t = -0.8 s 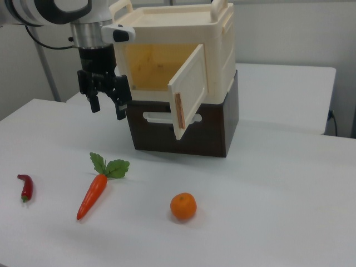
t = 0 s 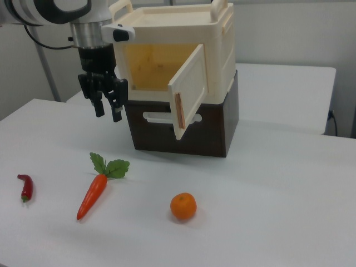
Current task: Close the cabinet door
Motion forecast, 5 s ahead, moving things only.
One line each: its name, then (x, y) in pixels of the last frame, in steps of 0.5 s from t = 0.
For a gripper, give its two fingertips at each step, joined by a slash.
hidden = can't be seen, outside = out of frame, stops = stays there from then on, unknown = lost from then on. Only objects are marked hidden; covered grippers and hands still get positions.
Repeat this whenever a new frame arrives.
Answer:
cream cabinet door: (189, 89) (189, 89) (189, 89) (189, 89) (184, 88) (172, 86) (170, 80) (168, 75) (166, 69) stops
gripper: (119, 120)/(101, 116) (123, 120)/(112, 119) (159, 129)/(151, 130) (187, 127)/(186, 127) (219, 123)/(219, 123) (190, 116)/(189, 116) (165, 108)/(165, 108) (150, 94)/(149, 94) (157, 81)/(157, 81) (159, 75)/(159, 75) (148, 102)/(148, 102)

